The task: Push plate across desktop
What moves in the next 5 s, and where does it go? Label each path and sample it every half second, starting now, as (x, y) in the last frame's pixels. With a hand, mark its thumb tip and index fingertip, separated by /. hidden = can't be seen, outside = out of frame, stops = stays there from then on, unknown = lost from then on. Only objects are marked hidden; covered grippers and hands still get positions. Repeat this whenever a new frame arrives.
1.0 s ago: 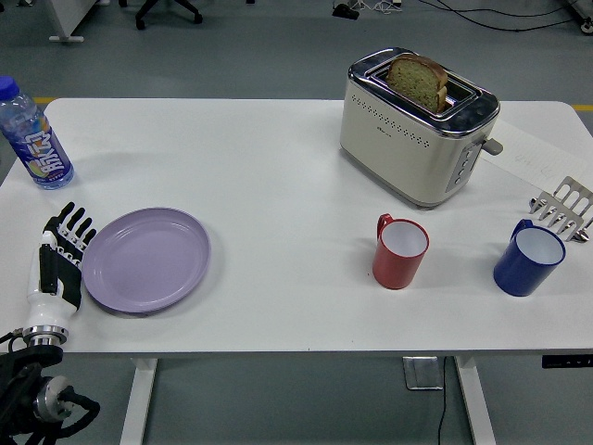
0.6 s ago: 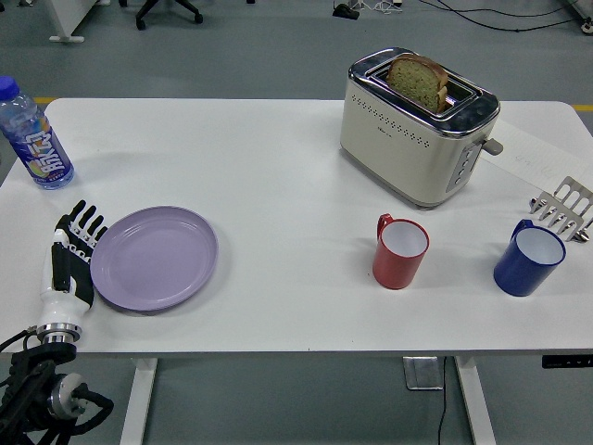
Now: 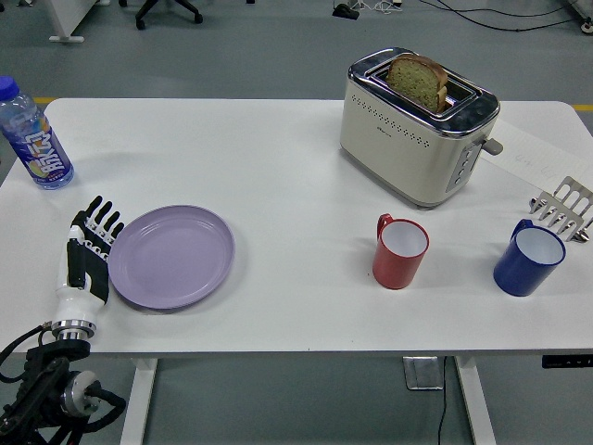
purple plate: (170, 257) (184, 260) (200, 261) (214, 263) (233, 266) (253, 271) (265, 273) (279, 278) (289, 283) stops
black and white robot hand: (82, 213)/(100, 197) (100, 217)/(119, 202) (117, 217)/(135, 202) (133, 217)/(151, 202) (153, 214)/(170, 199) (174, 215)/(193, 200) (187, 214)/(206, 199) (204, 220)/(223, 206) (214, 219)/(233, 205) (167, 200)/(185, 186) (49, 193)/(74, 182)

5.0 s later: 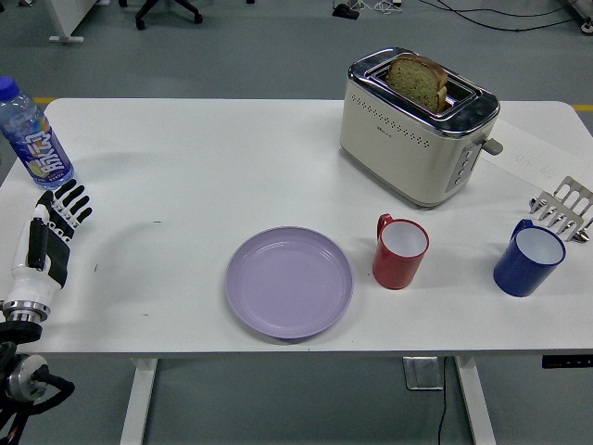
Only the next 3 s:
black and white robot hand: (49, 193)/(74, 182) (8, 201)/(20, 190) (0, 207)/(8, 196) stops

